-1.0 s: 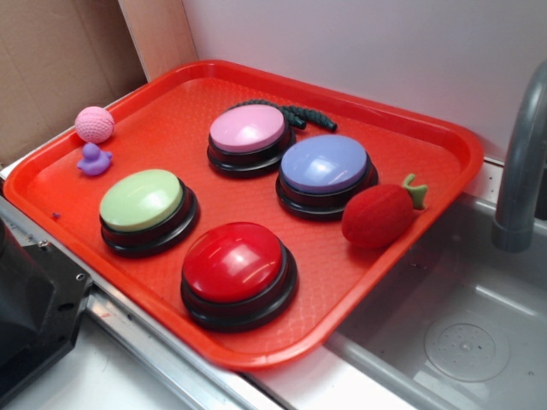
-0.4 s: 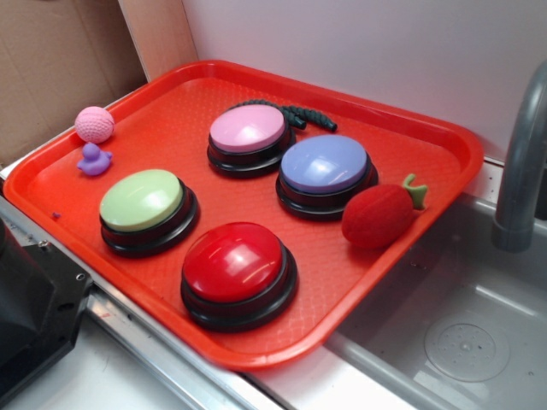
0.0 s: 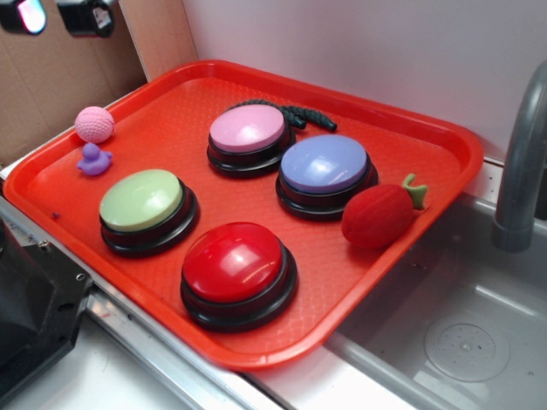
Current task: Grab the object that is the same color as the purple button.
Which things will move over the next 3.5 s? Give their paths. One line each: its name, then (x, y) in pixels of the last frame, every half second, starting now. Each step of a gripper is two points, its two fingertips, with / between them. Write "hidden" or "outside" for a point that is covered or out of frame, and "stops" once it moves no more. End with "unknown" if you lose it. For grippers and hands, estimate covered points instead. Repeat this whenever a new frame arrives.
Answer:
small purple rubber duck: (94, 160) (94, 160) (94, 160) (96, 157) (95, 138) (83, 92) (68, 42) (65, 11)
robot's right gripper: (35, 41)/(91, 44) (2, 114)/(61, 106) (61, 148)/(114, 144) (85, 169)/(135, 168) (93, 161)/(128, 162) (82, 101)/(115, 102) (72, 51)/(105, 55) (66, 17)/(99, 21)

